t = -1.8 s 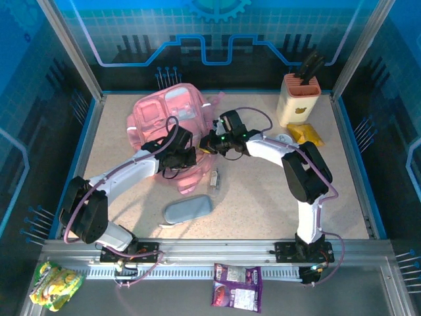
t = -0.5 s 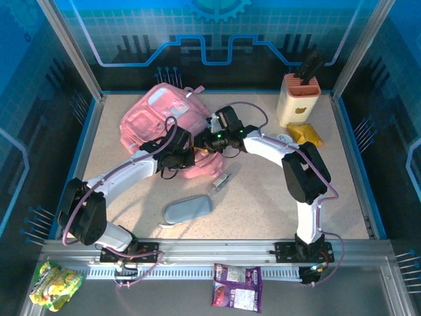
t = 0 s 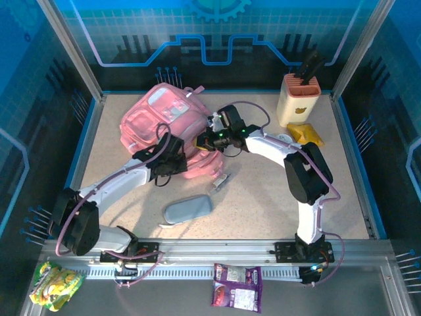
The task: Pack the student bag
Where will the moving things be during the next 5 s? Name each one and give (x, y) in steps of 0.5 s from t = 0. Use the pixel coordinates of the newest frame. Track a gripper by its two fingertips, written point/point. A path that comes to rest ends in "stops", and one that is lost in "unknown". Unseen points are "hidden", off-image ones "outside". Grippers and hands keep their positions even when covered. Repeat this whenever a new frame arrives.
blue pencil case: (188, 209) (188, 209) (188, 209) (188, 209) (188, 209) (185, 210) (182, 213) (181, 218) (180, 221) (180, 221) (179, 215)
robot's left gripper: (180, 165)/(180, 165) (152, 159)/(152, 159) (141, 146)/(146, 144) (153, 169)/(164, 162) (153, 185)/(172, 174) (151, 187)/(170, 175) (144, 189)/(163, 176) (140, 188)/(158, 174) (137, 186)/(155, 172) stops
robot's right gripper: (196, 145)/(196, 145) (198, 146)/(198, 146) (188, 148)/(193, 150) (194, 182)/(209, 170) (204, 221)/(212, 199) (199, 219)/(203, 195) (197, 219)/(199, 195) (196, 239)/(197, 214) (196, 229)/(194, 204) (194, 231)/(186, 208) (191, 230)/(184, 208)

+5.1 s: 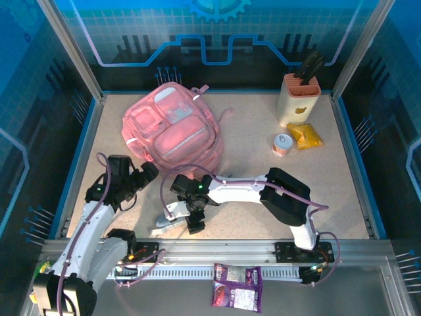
pink backpack: (173, 130) (173, 130) (173, 130) (173, 130) (173, 130) (173, 130) (173, 130) (172, 129) (172, 129) (175, 133) (178, 137)
blue pencil case: (178, 214) (179, 213) (180, 213) (181, 209) (187, 196) (222, 173) (232, 167) (235, 166) (238, 164) (225, 160) (208, 154)
robot's left gripper: (137, 187)/(154, 171) (137, 186)/(154, 171) (137, 186)/(155, 171) (138, 186)/(155, 170) (139, 176)/(156, 162) (157, 144)/(180, 144) (182, 136)/(200, 147) (187, 136)/(200, 146) (188, 140)/(197, 148) (190, 129)/(190, 130) (182, 117)/(182, 117)
robot's right gripper: (191, 229)/(184, 208) (190, 226)/(185, 203) (191, 226)/(186, 204) (191, 221)/(188, 205) (194, 206)/(195, 191) (224, 186)/(233, 174) (238, 175)/(249, 168) (237, 175)/(247, 168) (237, 175)/(248, 169) (239, 175)/(250, 167) (212, 165)/(222, 153)

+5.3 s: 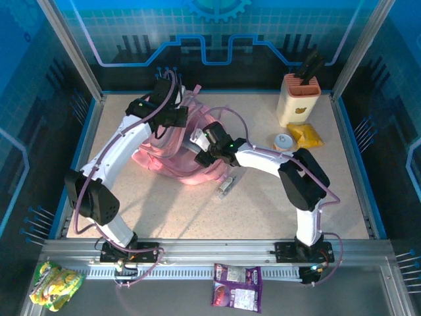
blue pencil case: (197, 151) (197, 149) (195, 146) (190, 144) hidden hidden hidden hidden hidden hidden hidden
robot's left gripper: (180, 117)/(180, 117) (179, 119)/(179, 119) (181, 120)/(181, 120) (181, 120)/(182, 120) (179, 127)/(191, 126) (147, 154)/(159, 145) (143, 163)/(151, 153) (146, 160)/(149, 155) (149, 160)/(152, 156) (155, 156)/(156, 155) (158, 151)/(159, 151)
robot's right gripper: (199, 157)/(209, 142) (200, 154)/(214, 138) (214, 163)/(220, 159) (194, 154)/(199, 151) (207, 156)/(217, 150) (207, 167)/(223, 157) (204, 173)/(220, 163) (205, 175)/(221, 166) (206, 175)/(222, 166) (208, 173)/(224, 165) (206, 164)/(223, 156)

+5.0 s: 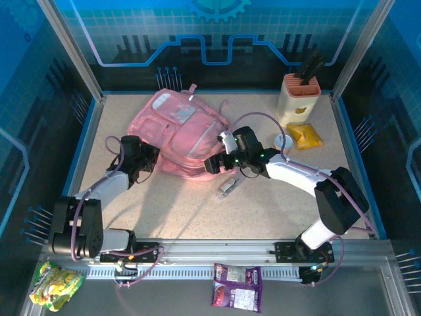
pink backpack: (182, 134) (188, 136) (190, 136) (191, 136) (192, 136) (192, 137) (187, 137) (183, 134) stops
robot's left gripper: (159, 151)/(159, 151) (168, 156)/(168, 156) (172, 156)/(172, 156) (177, 156)/(177, 155) (178, 157)/(178, 156) (176, 158)/(176, 157) (167, 156)/(167, 156) (158, 145)/(158, 145) (168, 169)/(172, 159) (183, 167)/(185, 161) (185, 161)/(185, 161)
robot's right gripper: (206, 164)/(222, 156) (181, 186)/(191, 177) (177, 174)/(185, 169) (180, 166)/(186, 163) (187, 164)/(187, 164) (193, 169)/(194, 169) (211, 173)/(212, 173) (205, 169)/(205, 169) (197, 170)/(197, 170) (197, 170)/(197, 170) (200, 172)/(201, 172)

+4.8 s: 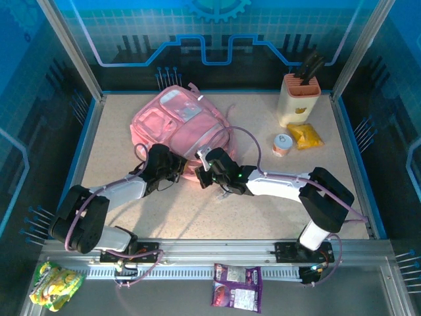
robot's left gripper: (187, 162)/(187, 162) (185, 159)/(185, 159) (185, 158)/(185, 157) (185, 157)/(185, 156) (184, 156)/(184, 156) (176, 156)/(176, 155) (158, 145)/(158, 144) (152, 160)/(156, 147) (173, 168)/(176, 156) (178, 160)/(178, 160) (164, 158)/(165, 158)
robot's right gripper: (197, 171)/(198, 171) (201, 172)/(201, 172) (193, 172)/(197, 169) (194, 168)/(196, 166) (201, 168)/(202, 167) (210, 163)/(211, 162) (201, 156)/(202, 156) (193, 167)/(194, 167) (192, 168)/(193, 168) (193, 168)/(194, 167) (210, 159)/(211, 159)

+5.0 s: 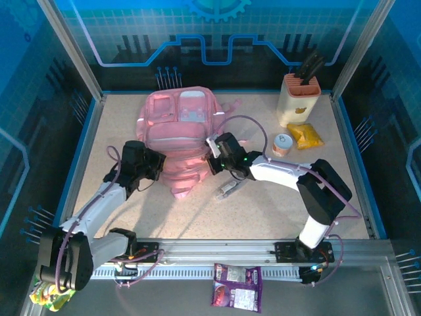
pink backpack: (180, 137) (184, 137) (192, 138) stops
robot's left gripper: (164, 158)/(164, 158) (155, 154)/(155, 153) (148, 150)/(153, 141) (167, 171)/(172, 159) (181, 171)/(184, 164) (183, 165)/(183, 165) (178, 163)/(178, 163) (170, 162)/(170, 162) stops
robot's right gripper: (210, 159)/(211, 159) (210, 156)/(211, 156) (200, 168)/(200, 167) (200, 169)/(200, 168) (200, 170)/(200, 169) (200, 170)/(200, 170) (205, 163)/(206, 163) (212, 156)/(212, 156) (205, 157)/(212, 153) (206, 163)/(213, 159) (209, 156)/(215, 152)

